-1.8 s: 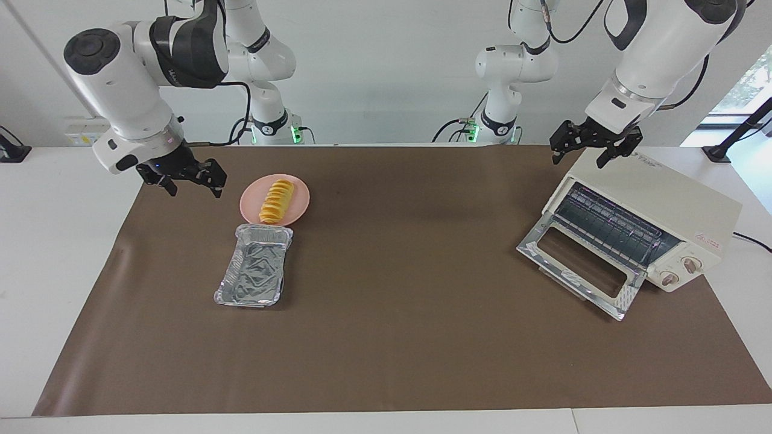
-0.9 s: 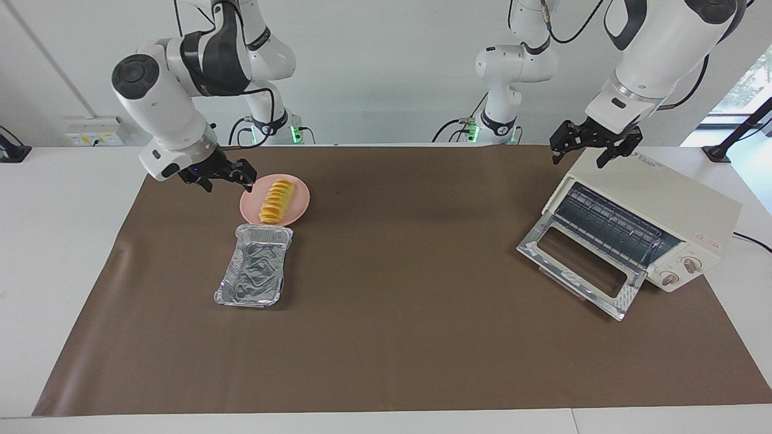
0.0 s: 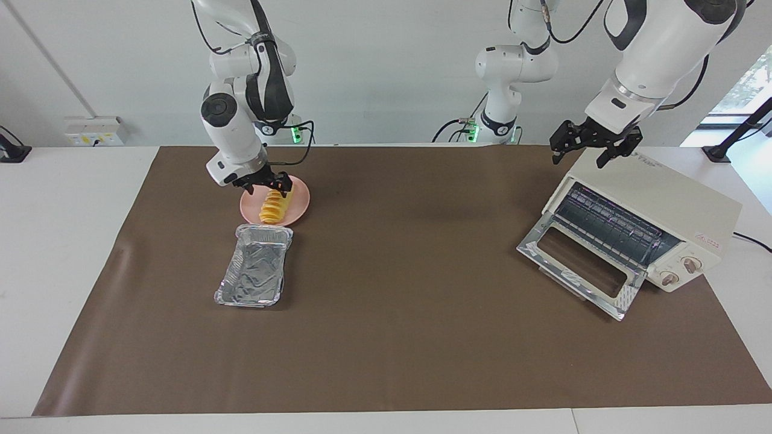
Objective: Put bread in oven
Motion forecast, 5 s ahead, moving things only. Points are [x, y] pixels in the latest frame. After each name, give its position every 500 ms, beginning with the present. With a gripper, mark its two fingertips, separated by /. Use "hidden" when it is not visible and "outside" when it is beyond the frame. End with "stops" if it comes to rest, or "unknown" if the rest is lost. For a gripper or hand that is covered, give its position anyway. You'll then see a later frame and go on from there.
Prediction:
yellow ridged bread loaf: [276, 201] [276, 201] [276, 201] [275, 199] [261, 201] [257, 235] [261, 262] stops
robot's right gripper: [253, 192]/[283, 195] [260, 197]/[288, 200] [272, 201]/[281, 202] [275, 196]/[278, 197] [257, 198]/[260, 198] [251, 246]/[255, 246] [261, 260]/[265, 260] [261, 261]/[272, 261] [231, 260]/[266, 257] [209, 259]/[241, 256] [226, 260]/[235, 258]

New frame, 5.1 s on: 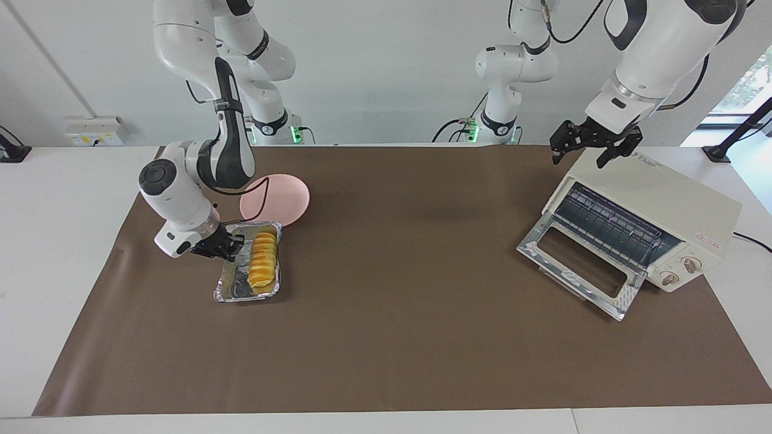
yellow ridged bread loaf: [262, 260] [272, 262] [318, 262] [384, 261] [405, 270] stops
aluminium foil tray: [250, 262] [261, 264] [307, 262] [376, 261] [397, 270] stops
robot's left gripper: [558, 161]/[599, 165] [558, 161]/[599, 165] [558, 161]/[599, 165] [558, 161]/[599, 165] [558, 161]/[599, 165] [558, 161]/[599, 165] [558, 161]/[599, 165] [554, 160]/[595, 163] [531, 166]/[573, 166] [452, 204]/[492, 209] [391, 229]/[429, 232]
robot's right gripper: [228, 259]/[233, 259] [236, 263]/[237, 263] [312, 257]/[312, 257] [363, 261]/[363, 261] [376, 269]/[377, 269] [373, 269]/[380, 269] [312, 250]/[349, 252] [209, 200]/[250, 200] [196, 187]/[236, 188] [183, 187]/[224, 189] [183, 187]/[223, 189]

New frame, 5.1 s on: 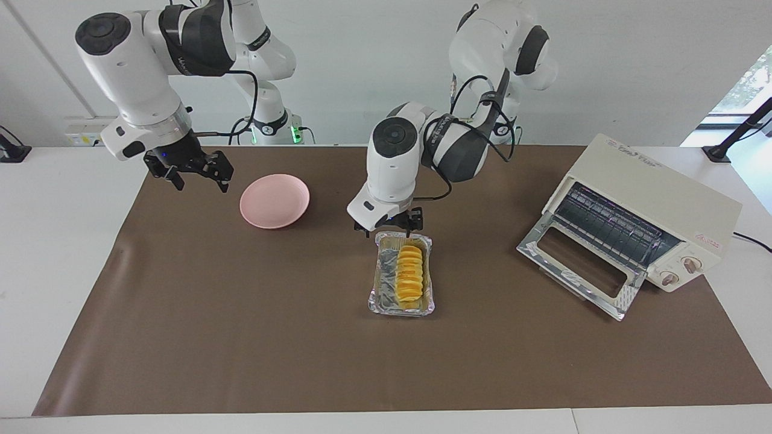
yellow ridged bread loaf: [409, 274] [409, 274] [409, 274] [409, 272] [409, 269] [429, 264] [486, 261] [554, 247] [577, 246] [589, 240] [595, 233]
aluminium foil tray: [402, 274] [402, 274] [402, 274] [403, 274] [405, 271] [429, 266] [486, 263] [558, 252] [583, 251] [593, 245] [600, 237]
robot's left gripper: [371, 235]/[408, 235] [362, 263]/[397, 261] [367, 268]/[387, 266] [373, 270]/[382, 269] [377, 269]/[378, 269] [403, 265]/[404, 264] [471, 267]/[472, 267] [536, 268]/[536, 268] [572, 267]/[573, 267] [584, 262]/[584, 261] [586, 254]/[587, 254]

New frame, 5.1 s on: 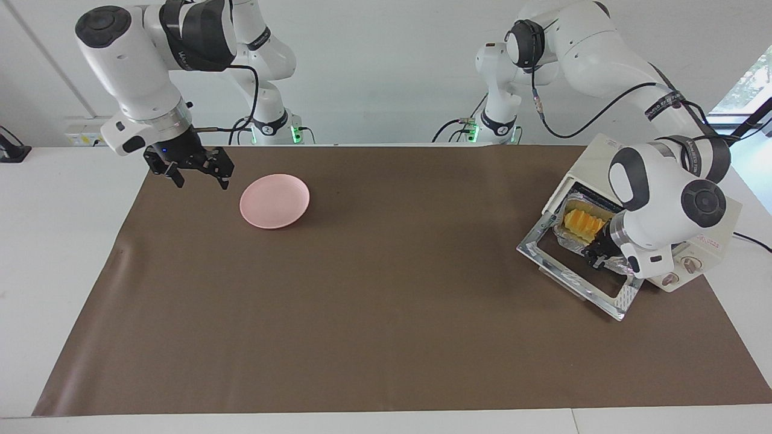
yellow ridged bread loaf: [596, 231] [602, 226] [606, 223] stops
aluminium foil tray: [601, 235] [606, 229] [609, 227] stops
robot's left gripper: [587, 252]/[588, 252] [591, 246]/[591, 245] [594, 240]/[594, 239] [593, 240]/[594, 240] [595, 240]/[595, 240] [596, 240]/[596, 239] [592, 246]/[604, 233] [584, 258]/[609, 234] [584, 254]/[619, 239] [594, 214]/[634, 206] [591, 168]/[631, 163]

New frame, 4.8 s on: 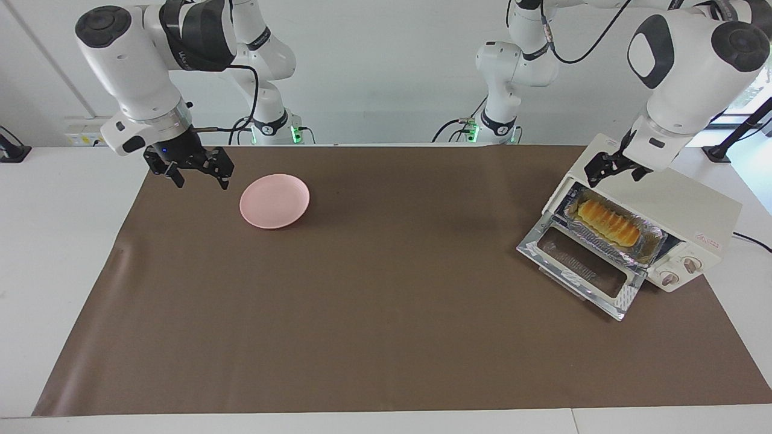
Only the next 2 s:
robot's left gripper: [594, 182]/[635, 176] [580, 154]/[621, 152] stops

